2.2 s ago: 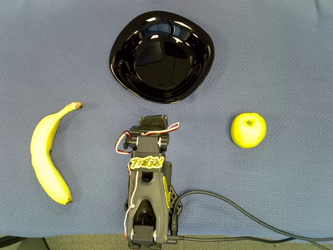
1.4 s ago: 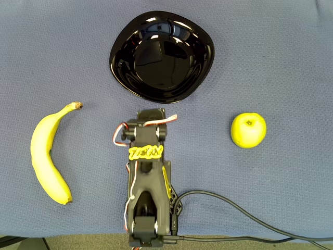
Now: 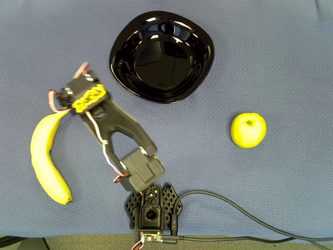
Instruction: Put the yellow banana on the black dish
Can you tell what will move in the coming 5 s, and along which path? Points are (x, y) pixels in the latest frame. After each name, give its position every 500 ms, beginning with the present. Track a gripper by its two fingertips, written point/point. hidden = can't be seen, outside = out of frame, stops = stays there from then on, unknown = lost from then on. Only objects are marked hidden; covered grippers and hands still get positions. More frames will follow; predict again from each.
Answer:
black robot gripper: (93, 103)/(96, 108) (61, 102)/(74, 113) (33, 110)/(58, 126) (27, 118)/(58, 135) (25, 125)/(60, 141) (25, 130)/(60, 144) (25, 135)/(61, 148) (24, 139)/(61, 151) (24, 142)/(61, 153) (27, 143)/(59, 152) (34, 145)/(55, 151)

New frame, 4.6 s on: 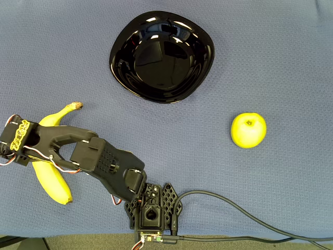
yellow banana: (45, 153) (47, 152) (49, 133) (68, 95) (131, 71) (169, 65) (181, 58) (176, 54) (169, 50) (169, 51) (169, 56)
black robot gripper: (28, 143)/(59, 152) (35, 145)/(54, 151) (36, 127)/(55, 135) (60, 91)/(74, 105) (122, 62)/(127, 81) (158, 53)/(158, 74) (170, 47)/(168, 66) (166, 42)/(165, 61) (159, 39)/(159, 58) (160, 39)/(159, 59) (159, 37)/(158, 66)

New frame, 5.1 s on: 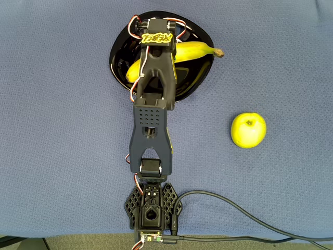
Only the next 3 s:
black robot gripper: (159, 36)/(158, 68) (153, 39)/(153, 69) (151, 73)/(150, 94) (152, 108)/(151, 118) (152, 122)/(152, 128) (152, 126)/(152, 131) (151, 129)/(152, 133)

